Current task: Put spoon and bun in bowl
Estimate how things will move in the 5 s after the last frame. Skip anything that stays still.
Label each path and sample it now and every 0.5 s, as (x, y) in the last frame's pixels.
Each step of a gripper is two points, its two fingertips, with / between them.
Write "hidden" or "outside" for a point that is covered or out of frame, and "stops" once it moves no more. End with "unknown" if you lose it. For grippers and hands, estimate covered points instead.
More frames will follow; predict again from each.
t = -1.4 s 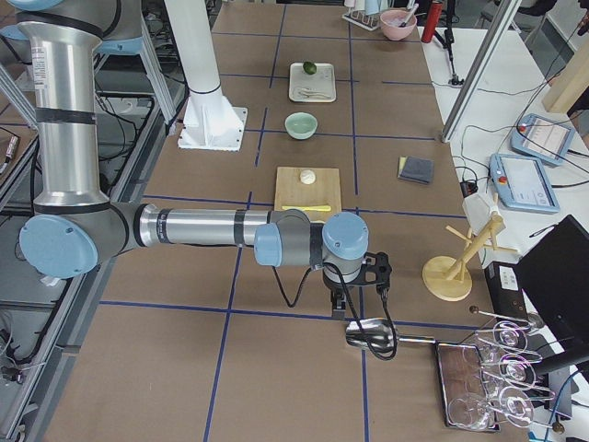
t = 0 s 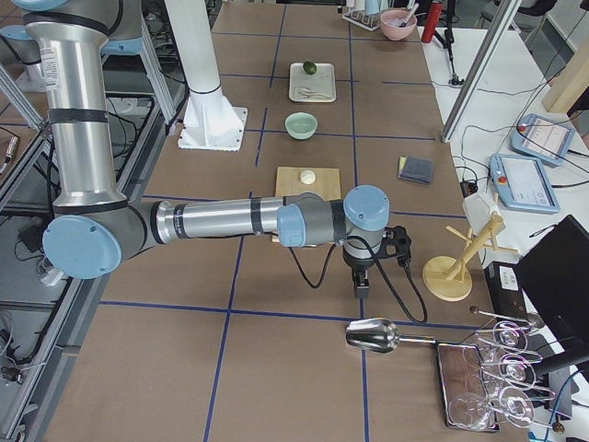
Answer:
white spoon: (312, 94) (312, 94) (312, 94) (312, 94) (312, 94) (312, 94) (312, 94) (312, 94) (314, 91) (319, 85) (323, 86)
robot's left gripper: (342, 11)/(338, 18) (338, 30)/(336, 36) (333, 51)/(332, 59) (326, 73)/(325, 82) (319, 87)/(318, 96) (315, 92)/(315, 100) (315, 95)/(315, 99) (315, 96)/(315, 99) (316, 94)/(316, 96) (321, 87)/(321, 89) (326, 90)/(327, 91)
robot's right gripper: (355, 259)/(358, 291) (354, 251)/(359, 282) (357, 241)/(360, 271) (354, 225)/(356, 254) (352, 218)/(353, 247) (351, 217)/(353, 246) (352, 217)/(354, 245) (352, 216)/(354, 244) (353, 214)/(354, 241) (349, 193)/(348, 219) (339, 173)/(337, 196)

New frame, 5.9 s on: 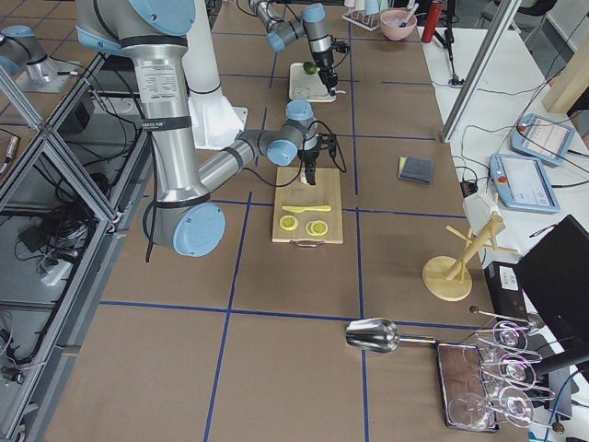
white bun: (307, 176) (308, 175) (309, 173) (309, 172) (312, 165) (315, 159) (316, 150) (311, 139) (305, 127) (301, 123) (297, 125)
white spoon: (329, 92) (327, 97) (325, 103) (323, 108) hidden hidden hidden hidden (311, 122) stops
robot's left gripper: (329, 97)/(331, 98) (329, 102)/(331, 103) (328, 105)/(330, 106) (323, 112)/(325, 113) (317, 115)/(319, 116) (313, 110)/(319, 112) (316, 95)/(323, 99) (337, 67)/(341, 74) (350, 44)/(351, 53) (353, 39)/(353, 48) (355, 31)/(354, 40)
robot's right gripper: (314, 166)/(313, 185) (308, 167)/(308, 184) (308, 174)/(308, 178) (309, 170)/(309, 172) (313, 164)/(313, 166) (316, 158)/(316, 160) (318, 144)/(318, 146) (319, 117)/(319, 119) (308, 110)/(308, 112) (303, 110)/(302, 119) (313, 108)/(311, 124)

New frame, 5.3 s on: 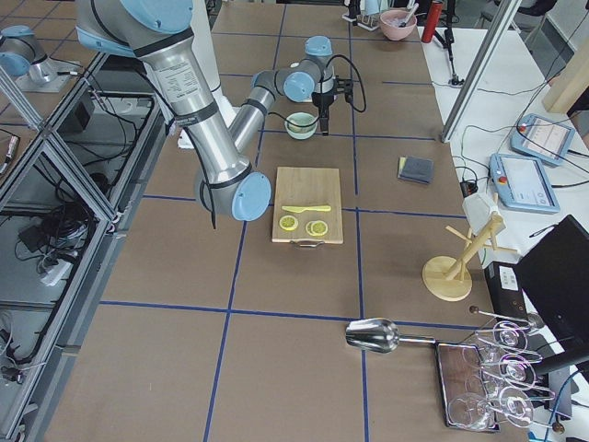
robot's left gripper: (356, 20)/(353, 30) outside/(355, 9) outside/(342, 2) outside outside/(333, 0) outside/(327, 1) outside/(324, 2) stops
robot's right gripper: (325, 118)/(325, 135) (341, 147)/(345, 165) (346, 195)/(355, 219) (350, 247)/(358, 278) (340, 276)/(343, 309) (333, 286)/(334, 320) stops

